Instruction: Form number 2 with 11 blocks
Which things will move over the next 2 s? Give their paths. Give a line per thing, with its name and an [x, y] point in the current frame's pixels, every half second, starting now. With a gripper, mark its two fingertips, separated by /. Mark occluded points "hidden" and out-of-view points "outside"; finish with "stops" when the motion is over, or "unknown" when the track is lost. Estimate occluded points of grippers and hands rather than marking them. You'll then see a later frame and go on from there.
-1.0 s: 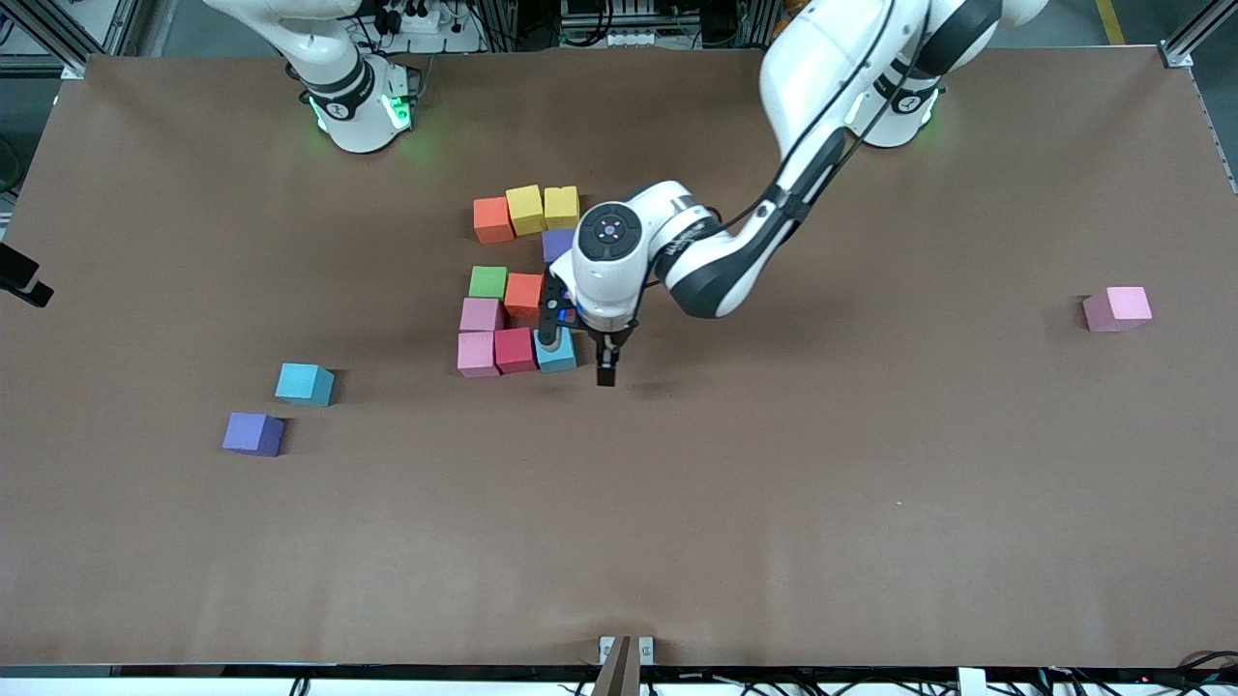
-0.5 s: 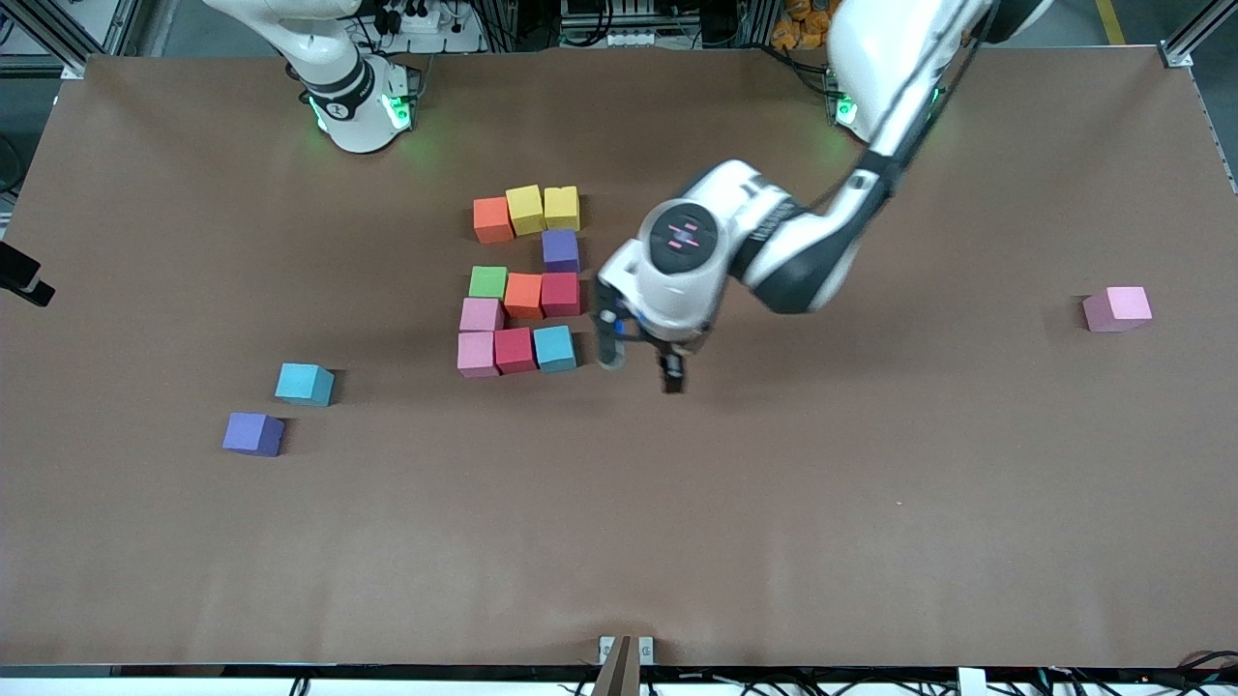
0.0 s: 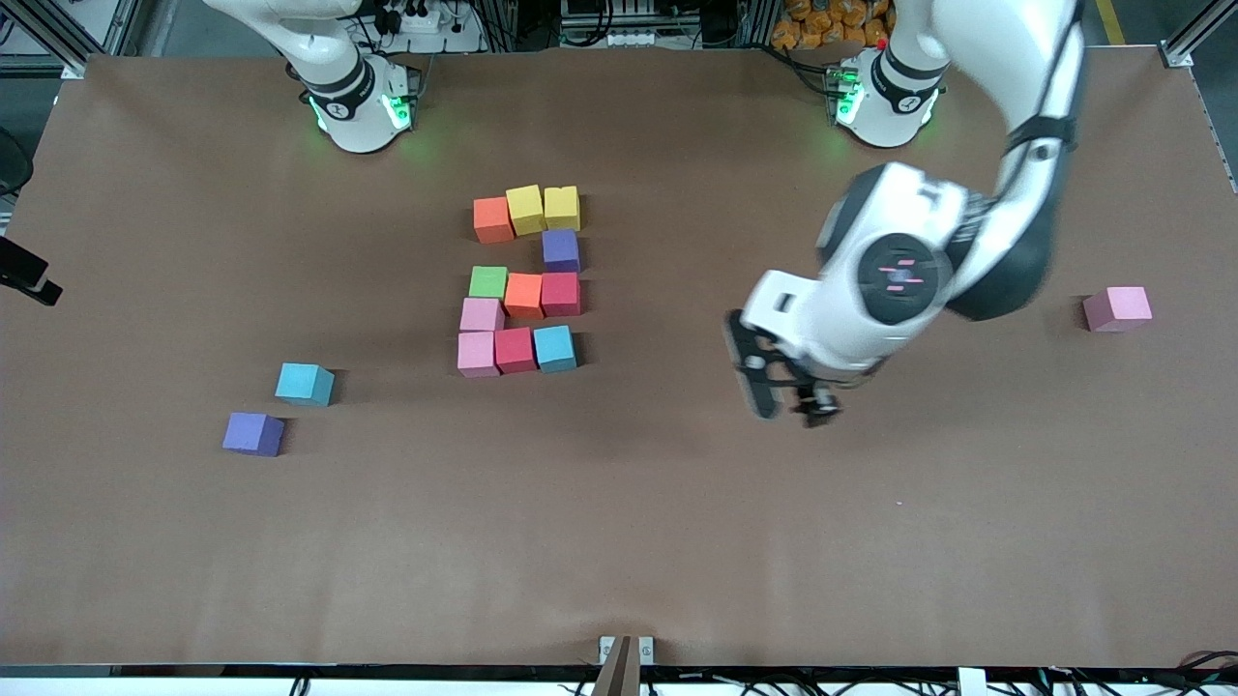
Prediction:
robot's left gripper: [778, 346]/[801, 408] [897, 345]/[942, 404] [971, 310]/[1042, 351] [1019, 269]/[1106, 289] [1041, 269]/[1130, 282]
robot's right gripper: outside/[56, 299] outside/[63, 297] [10, 286]/[90, 291] [36, 278]/[117, 279] [50, 266]/[131, 266]

